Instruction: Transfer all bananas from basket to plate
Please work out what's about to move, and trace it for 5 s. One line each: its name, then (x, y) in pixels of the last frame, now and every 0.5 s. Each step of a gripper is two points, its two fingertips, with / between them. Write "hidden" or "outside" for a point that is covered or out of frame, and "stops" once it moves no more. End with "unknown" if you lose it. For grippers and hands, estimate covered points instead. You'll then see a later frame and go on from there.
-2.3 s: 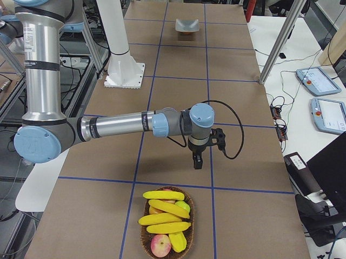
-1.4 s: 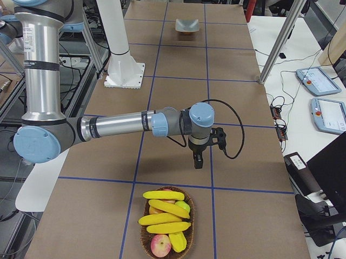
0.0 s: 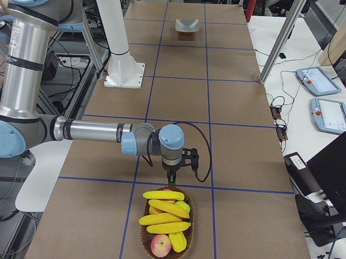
yellow banana: (164, 195) (164, 195) (164, 195) (164, 195) (164, 195) (164, 195) (165, 195) (168, 193) (174, 186) (186, 168) (197, 149)
robot's left gripper: outside outside outside outside outside outside outside outside outside outside (199, 2)/(199, 5)
robot's right gripper: (172, 166)/(172, 185) (161, 184)/(160, 203) (163, 184)/(161, 203) (163, 183)/(160, 202) (158, 182)/(154, 201) (155, 185)/(152, 202) (154, 189)/(151, 204) (155, 191)/(154, 199) (159, 185)/(158, 192) (169, 174)/(169, 181) (187, 148)/(188, 155)

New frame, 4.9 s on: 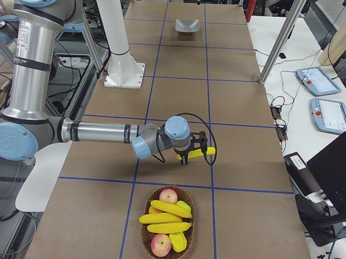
yellow banana: (197, 153) (199, 121) (202, 90) (202, 73) (200, 67) (199, 61) (198, 59) (197, 58) (196, 58) (195, 57) (195, 44)
robot's left gripper: (198, 1)/(199, 3) (201, 14)/(202, 15) (203, 26)/(206, 26) (205, 41)/(210, 39) (202, 51)/(208, 47) (199, 55)/(205, 50) (196, 58)/(202, 54) (196, 59)/(201, 55) (198, 59)/(200, 57) (198, 59)/(200, 57) (198, 47)/(199, 46)
robot's right gripper: (185, 152)/(185, 159) (200, 114)/(200, 120) (195, 80)/(194, 86) (187, 65)/(186, 70) (186, 60)/(185, 65) (186, 58)/(185, 63) (186, 57)/(185, 62) (185, 55)/(185, 61) (185, 55)/(184, 61) (184, 51)/(183, 65) (189, 60)/(188, 75)

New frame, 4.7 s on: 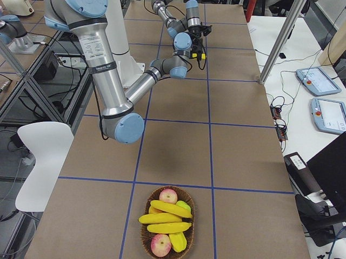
yellow banana: (195, 56) (196, 38) (195, 25) (190, 21) (189, 20) (187, 20) (186, 19) (186, 22) (187, 25) stops
robot's left gripper: (197, 57)/(200, 56) (200, 39)/(201, 39) (197, 24)/(197, 24) (193, 21)/(193, 22) (191, 21)/(191, 22) (190, 20)/(190, 21) (188, 19)/(188, 21) (188, 19)/(188, 22) (190, 18)/(190, 22) (193, 18)/(193, 22) (194, 17)/(193, 21)
robot's right gripper: (184, 53)/(184, 68) (192, 63)/(190, 78) (196, 71)/(194, 86) (197, 76)/(195, 90) (198, 78)/(195, 92) (198, 79)/(195, 93) (198, 80)/(195, 94) (198, 81)/(195, 95) (198, 82)/(195, 96) (202, 98)/(199, 112) (201, 135)/(199, 152)

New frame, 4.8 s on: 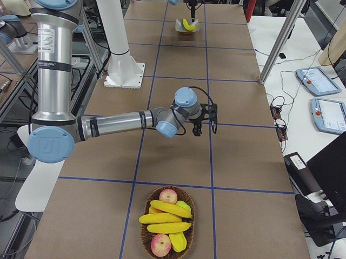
yellow banana: (171, 208) (171, 208) (171, 208) (171, 208) (172, 208) (173, 207) (175, 206) (179, 200) (184, 190) (190, 170) (195, 139)
robot's left gripper: (194, 17)/(193, 21) (194, 17)/(193, 21) (194, 17)/(194, 21) (194, 17)/(194, 21) (194, 17)/(194, 21) (194, 17)/(194, 21) (194, 17)/(194, 21) (194, 17)/(194, 21) (194, 17)/(194, 21) (199, 18)/(200, 21) (205, 26)/(207, 28)
robot's right gripper: (202, 118)/(200, 134) (188, 161)/(184, 179) (172, 183)/(165, 201) (169, 190)/(161, 208) (170, 190)/(162, 208) (169, 193)/(161, 210) (168, 196)/(162, 209) (168, 197)/(164, 205) (171, 190)/(168, 198) (186, 162)/(185, 170) (201, 120)/(201, 127)

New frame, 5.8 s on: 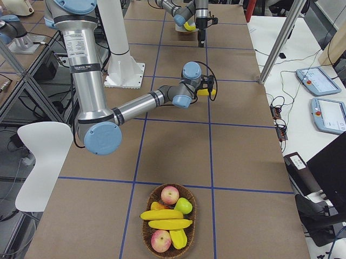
yellow banana: (203, 92) (200, 84) (196, 76) (194, 72) (193, 69) (192, 67) (191, 66) (191, 67) (192, 59) (193, 46) (194, 36)
robot's left gripper: (201, 46)/(202, 47) (199, 55)/(202, 55) (198, 61)/(201, 60) (195, 64)/(199, 63) (195, 64)/(199, 63) (195, 65)/(199, 64) (196, 66)/(198, 66) (196, 67)/(197, 67) (196, 66)/(198, 65) (199, 47)/(200, 47) (195, 34)/(195, 35)
robot's right gripper: (195, 88)/(195, 95) (192, 76)/(191, 82) (189, 70)/(188, 76) (187, 67)/(187, 73) (187, 65)/(187, 71) (185, 64)/(185, 70) (184, 63)/(184, 69) (186, 62)/(185, 70) (188, 60)/(187, 74) (192, 68)/(190, 82) (192, 76)/(190, 90)

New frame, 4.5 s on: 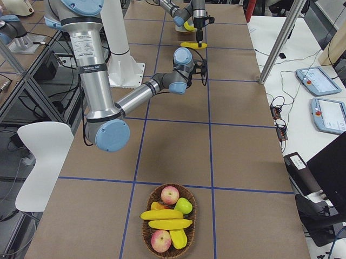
yellow banana: (194, 45) (194, 35) (194, 26) (194, 22) (196, 19) (197, 16) (195, 20) (190, 23) (186, 25) stops
robot's left gripper: (199, 46)/(200, 46) (195, 34)/(194, 35) (196, 24)/(194, 26) (197, 19)/(195, 22) (198, 15)/(195, 18) (199, 15)/(196, 19) (197, 18)/(195, 21) stops
robot's right gripper: (192, 68)/(190, 82) (192, 76)/(190, 91) (192, 78)/(191, 92) (192, 78)/(191, 92) (193, 79)/(191, 93) (192, 79)/(191, 93) (192, 79)/(190, 93) (192, 79)/(190, 93) (192, 78)/(190, 93) (191, 79)/(190, 94) (190, 92)/(187, 107)

